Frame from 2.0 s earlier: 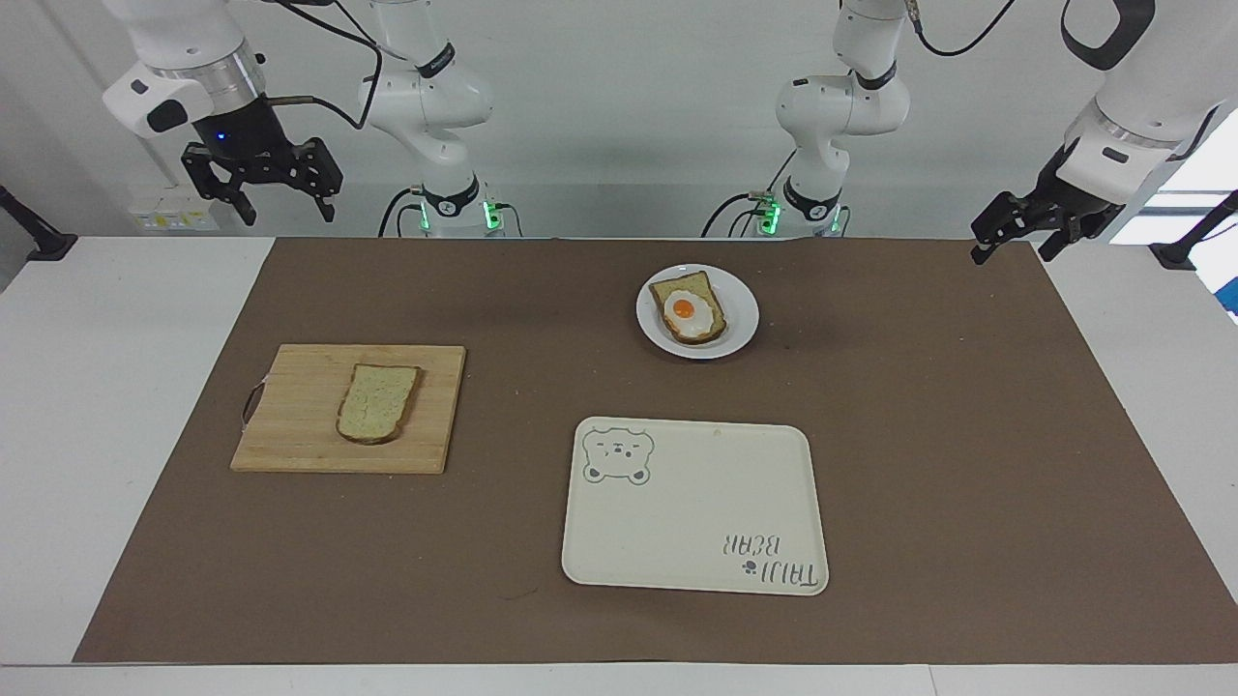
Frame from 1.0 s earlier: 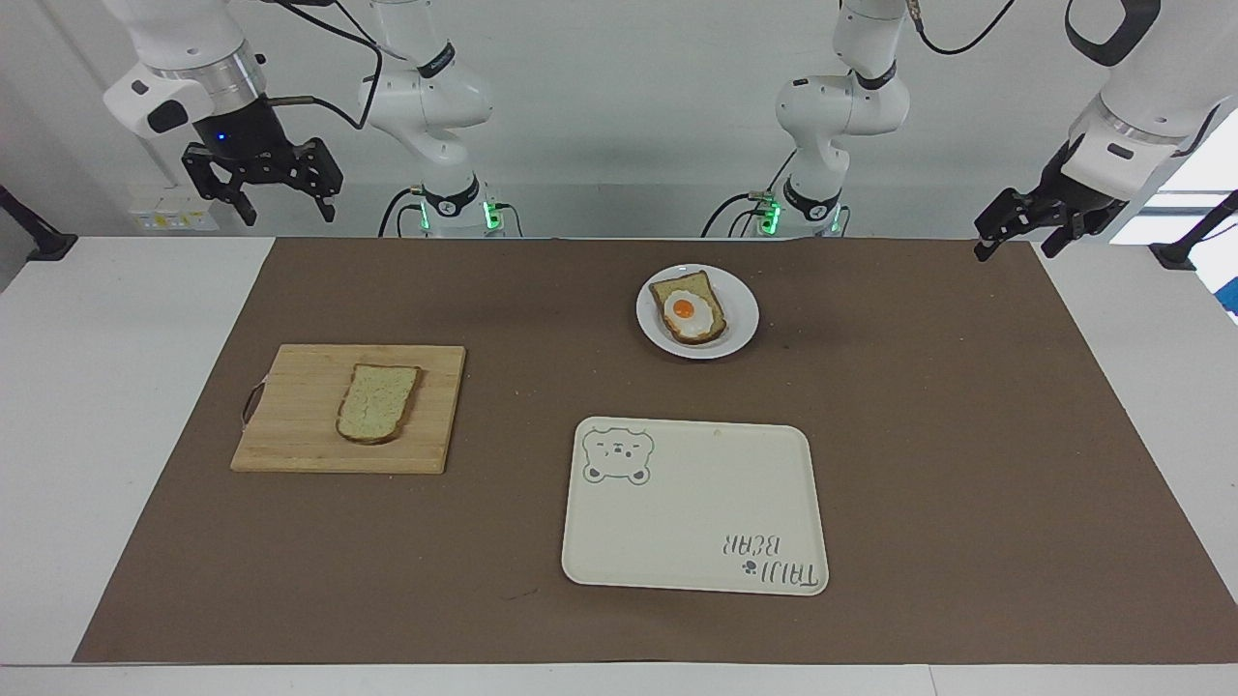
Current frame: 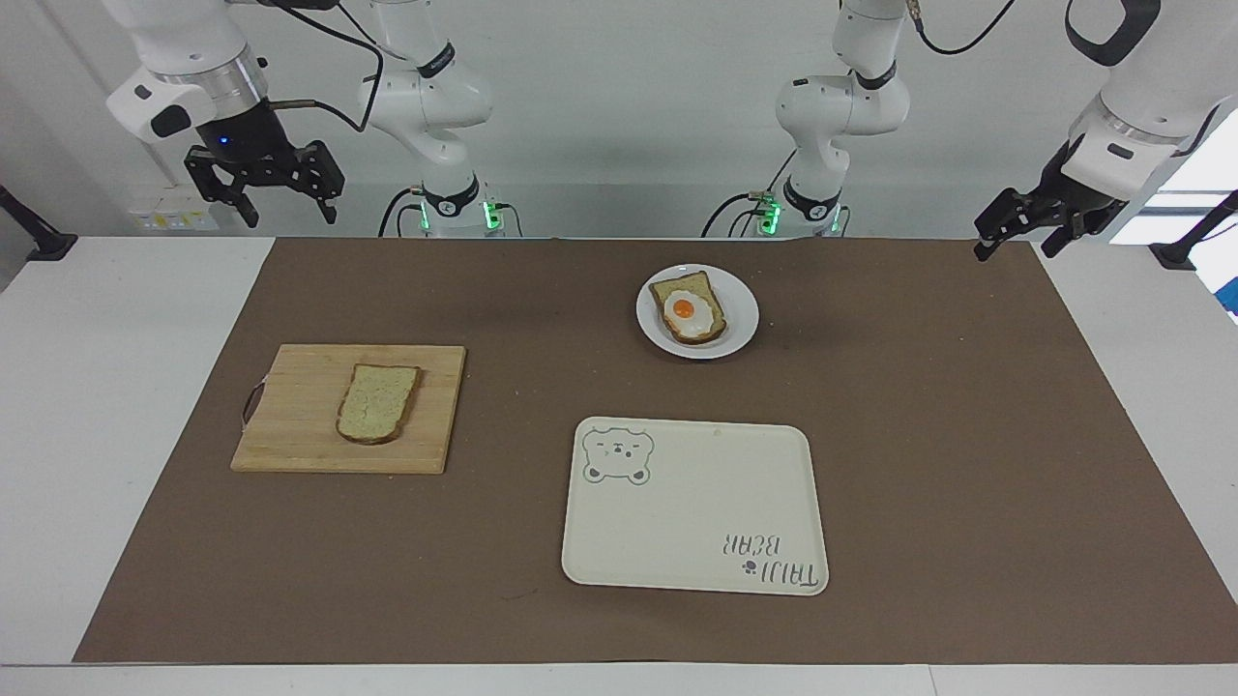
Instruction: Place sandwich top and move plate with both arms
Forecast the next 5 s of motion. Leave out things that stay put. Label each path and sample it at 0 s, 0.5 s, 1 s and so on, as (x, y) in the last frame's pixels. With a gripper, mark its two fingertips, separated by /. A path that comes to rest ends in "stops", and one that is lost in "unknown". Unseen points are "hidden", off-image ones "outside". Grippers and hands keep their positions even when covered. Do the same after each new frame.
robot's right gripper: (257, 221)/(329, 218) (257, 221)/(329, 218) (258, 229)/(331, 226) (271, 251)/(341, 247) (275, 269)/(342, 266) (288, 315)/(350, 312) (300, 362)/(356, 360) (317, 384)/(369, 384) (325, 391)/(374, 390) (348, 395)/(368, 394) (354, 395)/(361, 394)

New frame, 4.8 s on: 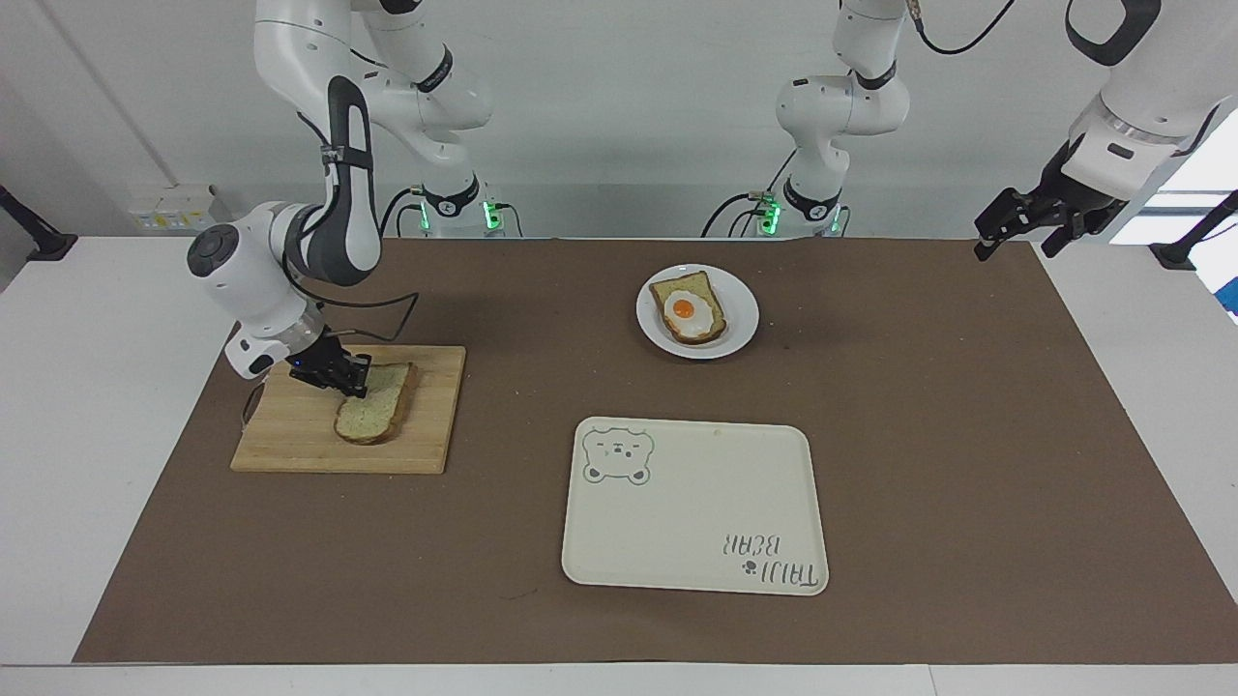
plain bread slice: (375, 402) (375, 402) (375, 405) (371, 400) (403, 389) (438, 381) (524, 367) (589, 343) (624, 327) (664, 317) (698, 314)
robot's right gripper: (354, 395)/(361, 394) (355, 394)/(360, 394) (353, 394)/(357, 393) (346, 385)/(350, 384) (371, 378)/(376, 376) (429, 374)/(434, 373) (510, 357)/(515, 356) (569, 334)/(574, 333) (622, 310)/(626, 309) (669, 304)/(673, 303) (672, 307)/(677, 306)

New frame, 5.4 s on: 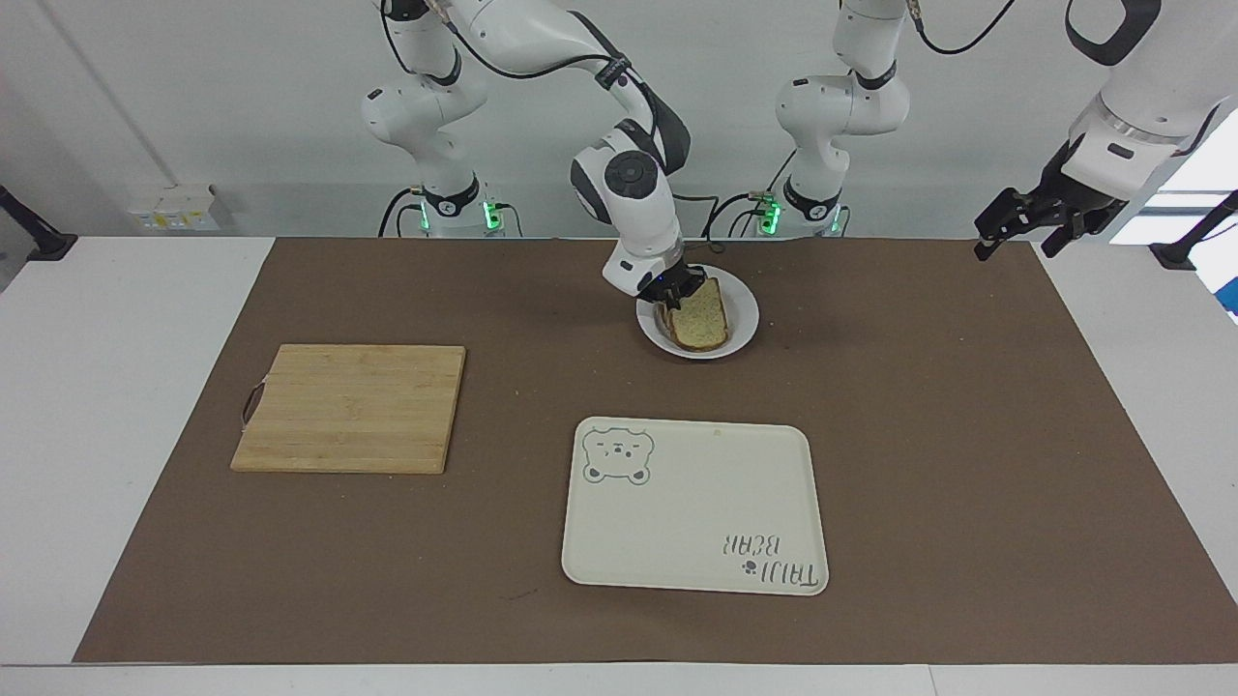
robot's left gripper: (984, 254)/(1046, 251) (984, 254)/(1046, 251) (975, 254)/(1038, 251) (945, 238)/(1008, 239) (895, 269)/(947, 275) (851, 296)/(894, 305) (802, 302)/(838, 320) (770, 301)/(798, 322) (741, 301)/(762, 317) (729, 305)/(732, 308) (735, 306)/(736, 307)
robot's right gripper: (671, 308)/(677, 307) (646, 320)/(689, 314) (605, 342)/(655, 338) (537, 338)/(589, 337) (490, 334)/(545, 335) (415, 317)/(473, 319) (353, 292)/(414, 295) (304, 261)/(368, 265) (259, 215)/(330, 220) (260, 214)/(332, 218) (256, 200)/(329, 204)

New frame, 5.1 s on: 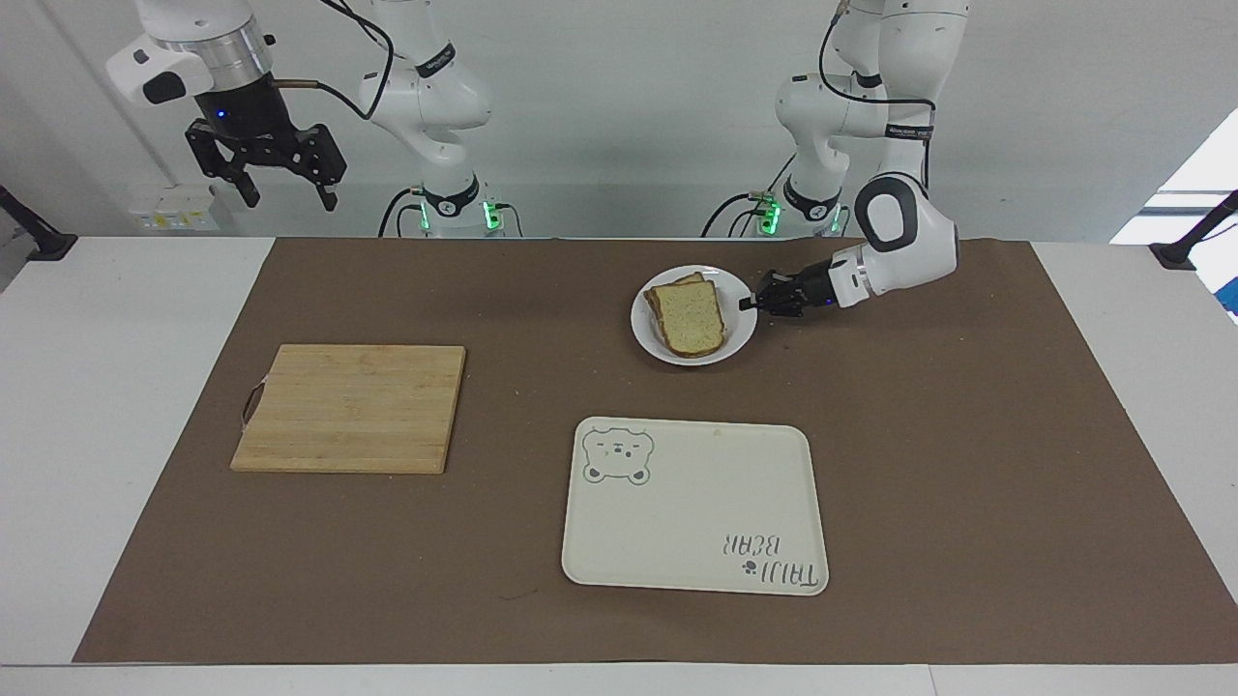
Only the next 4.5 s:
plain bread slice: (691, 317) (704, 342) (711, 379) (713, 419) (700, 471) (693, 494) stops
white round plate: (693, 315) (707, 338) (714, 375) (715, 414) (702, 464) (694, 487) stops
toast with fried egg: (685, 311) (696, 334) (703, 371) (703, 409) (690, 460) (683, 482) stops
robot's left gripper: (740, 308)/(741, 309) (759, 327)/(760, 328) (769, 367)/(770, 368) (770, 412)/(771, 413) (754, 457)/(755, 458) (753, 465)/(766, 471) (794, 463)/(823, 471) (853, 436)/(891, 441) (930, 370)/(988, 369) (964, 293)/(1029, 290)

